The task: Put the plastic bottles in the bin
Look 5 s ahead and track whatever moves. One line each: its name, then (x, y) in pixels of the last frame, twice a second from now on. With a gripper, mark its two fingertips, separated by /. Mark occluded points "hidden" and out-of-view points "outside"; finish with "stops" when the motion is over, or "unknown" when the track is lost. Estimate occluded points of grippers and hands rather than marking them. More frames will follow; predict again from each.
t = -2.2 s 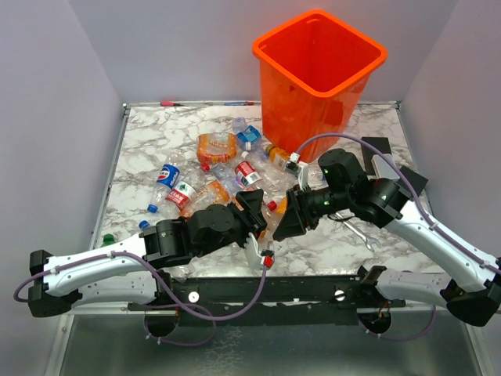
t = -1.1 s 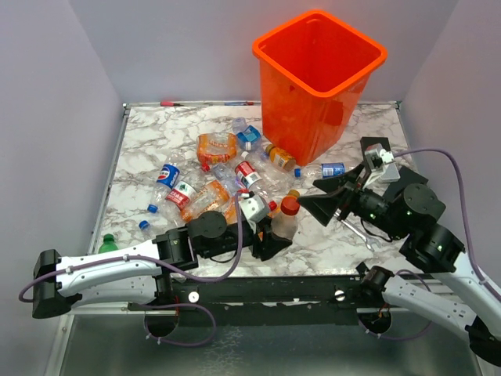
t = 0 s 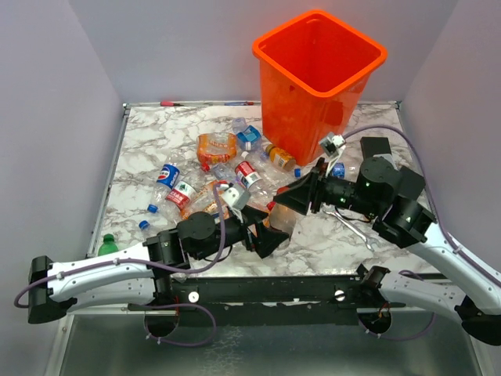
clear bottle with red cap: (283, 215) (296, 129) (308, 41) (287, 60) hidden hidden hidden hidden hidden hidden hidden
small orange juice bottle: (287, 206) (287, 206) (287, 206) (287, 206) (287, 206) (287, 206) (287, 206) (288, 206) (294, 199) (297, 194) (291, 208)
robot's left gripper: (268, 214)/(288, 233) (181, 188)/(206, 195) (168, 196)/(196, 198) (169, 198)/(196, 199) (177, 198)/(207, 201) (208, 203)/(237, 215) (221, 216)/(248, 228) (208, 210)/(234, 217) (208, 211)/(234, 217) (219, 202)/(242, 209) (276, 202)/(296, 216)
robot's right gripper: (276, 194)/(281, 188) (338, 48)/(353, 49) (317, 9)/(330, 12) (279, 26)/(303, 28) (289, 26)/(317, 27) (292, 193)/(311, 189) (294, 220)/(310, 230) (283, 203)/(300, 215) (287, 210)/(295, 215) (296, 209)/(301, 204) (289, 220)/(292, 211)

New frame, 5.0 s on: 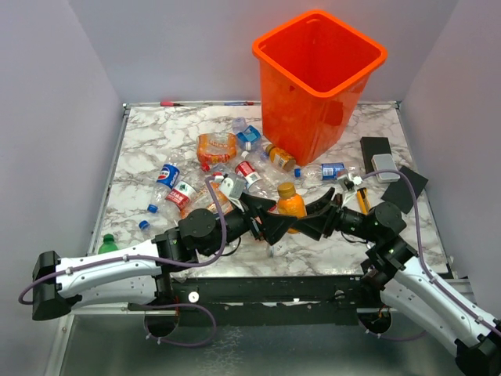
small orange juice bottle: (291, 208) (294, 209) (287, 209) (265, 207) (261, 217) (268, 195) (275, 173) (300, 127) (351, 42) (348, 43) hidden
robot's left gripper: (276, 202)/(296, 216) (285, 195)/(299, 204) (297, 203)/(307, 212) (260, 190)/(271, 202) (267, 211)/(274, 231) (267, 214)/(273, 234) (262, 213)/(270, 233) (206, 182)/(231, 203) (195, 192)/(222, 205) (191, 194)/(218, 206) (200, 196)/(226, 209)
robot's right gripper: (289, 220)/(292, 211) (291, 223)/(292, 213) (290, 224)/(292, 211) (305, 217)/(312, 195) (264, 193)/(273, 176) (246, 214)/(259, 198) (247, 211)/(255, 203) (312, 94)/(328, 89) (352, 34)/(366, 39) (367, 17)/(380, 23) (353, 20)/(378, 31)

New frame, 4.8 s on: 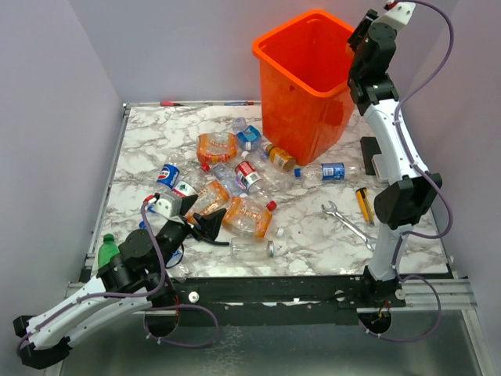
clear jar with silver lid: (252, 249) (252, 249) (252, 249) (252, 249) (252, 249) (251, 246) (250, 246) (250, 244) (258, 236) (263, 228) (265, 222)
robot's left gripper: (199, 196)/(225, 209) (200, 196)/(226, 209) (199, 198)/(226, 207) (210, 215)/(235, 216) (216, 239)/(237, 235) (221, 246)/(236, 243) (227, 249)/(238, 247) (228, 246)/(241, 244) (213, 209)/(235, 212) (261, 194)/(272, 227) (258, 208)/(263, 242)
robot's right gripper: (362, 24)/(375, 30) (353, 18)/(377, 31) (334, 126)/(351, 127) (292, 235)/(303, 238) (270, 251)/(283, 254) (259, 246)/(271, 250) (258, 245)/(269, 249) (260, 245)/(266, 247) (272, 236)/(280, 233) (277, 222)/(287, 211) (281, 223)/(291, 209)

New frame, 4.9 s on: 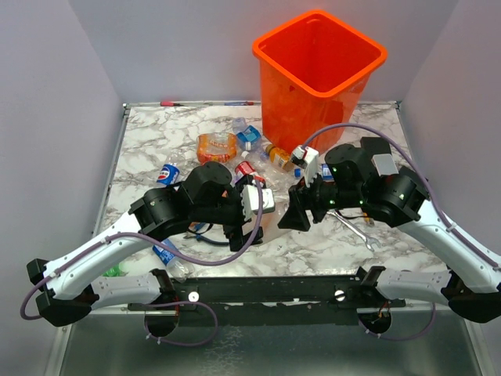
clear jar with silver lid: (265, 222) (263, 219) (264, 217) (269, 215) (267, 207) (268, 202) (274, 192) (313, 95) (357, 33) (353, 41) hidden
robot's left gripper: (257, 207)/(262, 242) (263, 212)/(268, 246) (269, 218)/(273, 240) (272, 215)/(279, 235) (277, 206)/(283, 224) (277, 205)/(284, 224) (272, 201)/(282, 225) (214, 192)/(235, 206) (201, 197)/(224, 207) stops
robot's right gripper: (281, 222)/(291, 209) (277, 223)/(286, 209) (277, 222)/(288, 205) (304, 201)/(312, 180) (267, 184)/(275, 171) (263, 189)/(270, 176) (265, 188)/(270, 180) (344, 83)/(363, 79) outside (351, 8)/(367, 15) (359, 11)/(384, 21)

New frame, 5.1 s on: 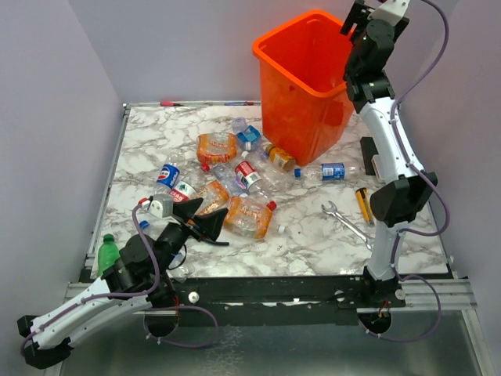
large orange-label bottle with white cap: (249, 217) (249, 217) (249, 217) (249, 217) (249, 217) (249, 217) (248, 216) (251, 213) (262, 208) (272, 211) (278, 225)
robot's left gripper: (203, 199)/(227, 208) (204, 199)/(228, 208) (201, 199)/(227, 204) (209, 206)/(231, 209) (215, 215)/(229, 213) (219, 219)/(229, 218) (221, 221)/(229, 219) (214, 213)/(234, 210) (202, 180)/(230, 191) (255, 194)/(265, 229) (265, 207)/(268, 243)
robot's right gripper: (356, 11)/(385, 22) (340, 12)/(372, 24) (299, 178)/(318, 180) (288, 232)/(300, 239) (283, 229)/(293, 238) (276, 225)/(284, 234) (276, 224)/(279, 230) (281, 224)/(282, 225) (292, 198)/(296, 198) (304, 197)/(308, 192) (312, 211)/(314, 203)

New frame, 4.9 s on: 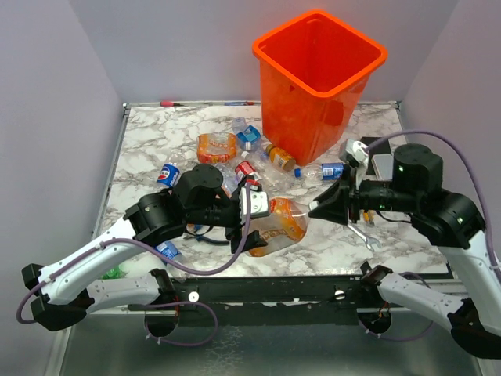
large orange-label bottle with white cap: (278, 226) (276, 225) (276, 218) (275, 209) (272, 205) (274, 206) (297, 156) (338, 72) (356, 39) (331, 80) hidden
robot's left gripper: (264, 207)/(267, 243) (283, 220)/(280, 242) (283, 220)/(281, 238) (281, 202)/(283, 220) (279, 199)/(281, 216) (280, 200)/(283, 217) (264, 188)/(274, 214) (189, 187)/(212, 197) (185, 195)/(207, 200) (187, 195)/(210, 200) (189, 195)/(213, 200)
robot's right gripper: (310, 210)/(312, 203) (309, 204)/(311, 195) (311, 212)/(320, 178) (311, 179)/(316, 158) (286, 161)/(291, 144) (265, 174)/(267, 165) (271, 160)/(273, 154) (374, 24)/(387, 27) (383, 10)/(393, 16) (354, 17)/(378, 27) outside/(364, 10)

